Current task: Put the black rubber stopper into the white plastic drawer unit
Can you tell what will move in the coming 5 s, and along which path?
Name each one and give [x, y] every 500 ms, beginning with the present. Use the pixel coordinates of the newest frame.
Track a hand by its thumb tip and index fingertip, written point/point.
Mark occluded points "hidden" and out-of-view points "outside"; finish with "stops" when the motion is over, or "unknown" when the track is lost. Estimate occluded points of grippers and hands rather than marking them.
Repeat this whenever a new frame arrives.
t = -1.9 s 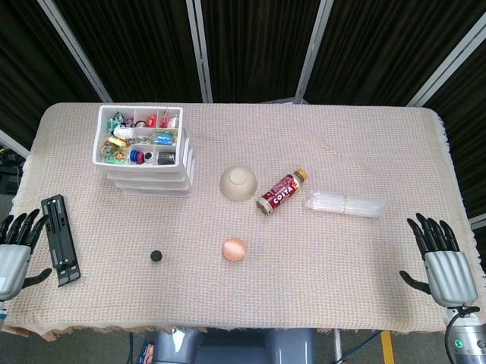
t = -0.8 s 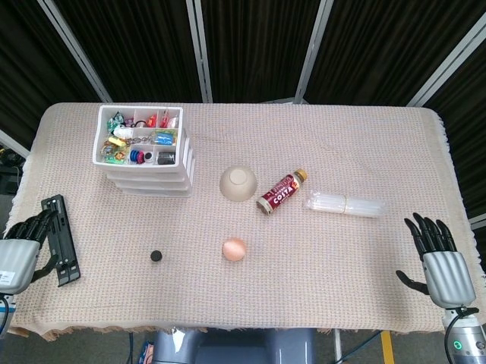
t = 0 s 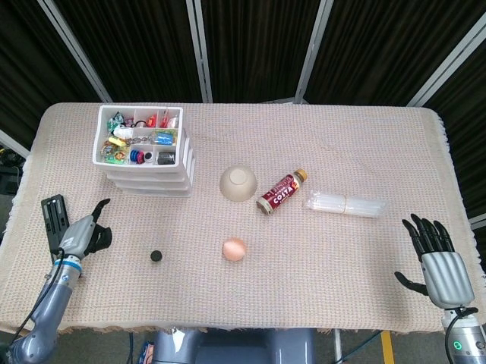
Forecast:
clear plastic drawer: [154, 174] [154, 174] [154, 174] [155, 175] [157, 179] [158, 185] [159, 188] [159, 188] [159, 188] [161, 194] [163, 203]
left hand: [109, 230]/[109, 199] [142, 216]/[141, 190] [157, 214]/[155, 187] [167, 213]/[167, 189] [170, 216]/[172, 194] [170, 224]/[175, 202] [165, 236]/[174, 212] [151, 230]/[163, 207] [134, 218]/[144, 196] [134, 222]/[143, 206] [137, 233]/[147, 221]

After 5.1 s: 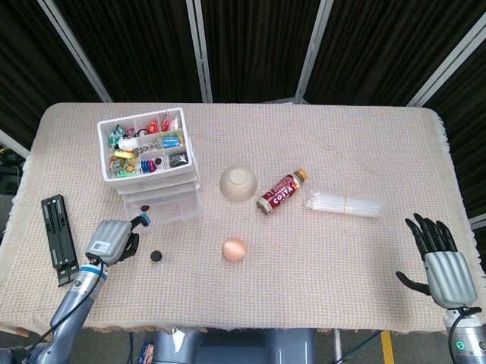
black rubber stopper: [156, 256] [156, 256] [156, 256] [156, 256] [156, 256] [156, 256] [156, 256] [156, 256] [161, 256] [172, 249] [160, 214]
left hand: [137, 235]/[147, 224] [143, 248]/[152, 219] [144, 268]/[158, 242] [143, 267]/[154, 246] [147, 264]/[159, 242] [148, 265]/[160, 242] [150, 263]/[159, 242] [156, 259]/[162, 243] [159, 259]/[166, 244] [169, 253]/[175, 240] [159, 217]/[163, 204]

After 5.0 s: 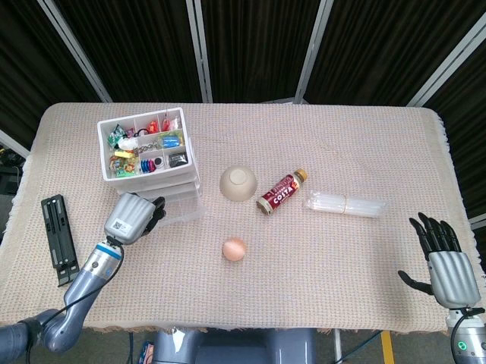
black rubber stopper: [160, 214] [179, 204] [184, 210] [185, 211] [185, 211] [180, 205] [172, 194] [167, 190] [167, 189] [167, 184] hidden
clear plastic drawer: [163, 206] [163, 206] [163, 206] [163, 206] [163, 206] [160, 198] [154, 189] [151, 185] [151, 181] [152, 177] [153, 173]
left hand: [159, 217]/[163, 204] [168, 208]/[179, 184] [156, 222]/[171, 203] [157, 246]/[162, 227] [160, 253]/[164, 234] [156, 238]/[160, 219] [145, 225]/[147, 206] [142, 220]/[141, 201] [145, 216]/[143, 198] [146, 211]/[143, 192] [143, 203]/[139, 184]

